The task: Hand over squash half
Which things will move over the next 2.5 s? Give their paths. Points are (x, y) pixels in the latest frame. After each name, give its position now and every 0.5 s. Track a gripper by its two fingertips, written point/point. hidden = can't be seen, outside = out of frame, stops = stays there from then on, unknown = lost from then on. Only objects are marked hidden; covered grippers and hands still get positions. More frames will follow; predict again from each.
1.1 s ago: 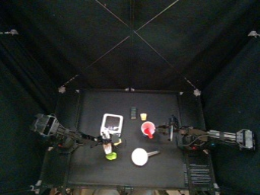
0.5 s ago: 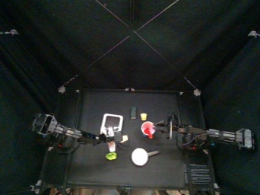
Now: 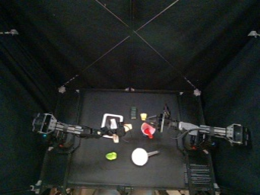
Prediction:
left gripper: (129, 129)/(127, 130) (130, 128)/(128, 129) (131, 127)/(129, 129) (131, 127)/(129, 127) (131, 128)/(129, 125) (131, 129)/(129, 122)
right gripper: (146, 118)/(145, 122) (141, 119)/(140, 123) (136, 120)/(136, 125) (133, 121)/(133, 126) stops

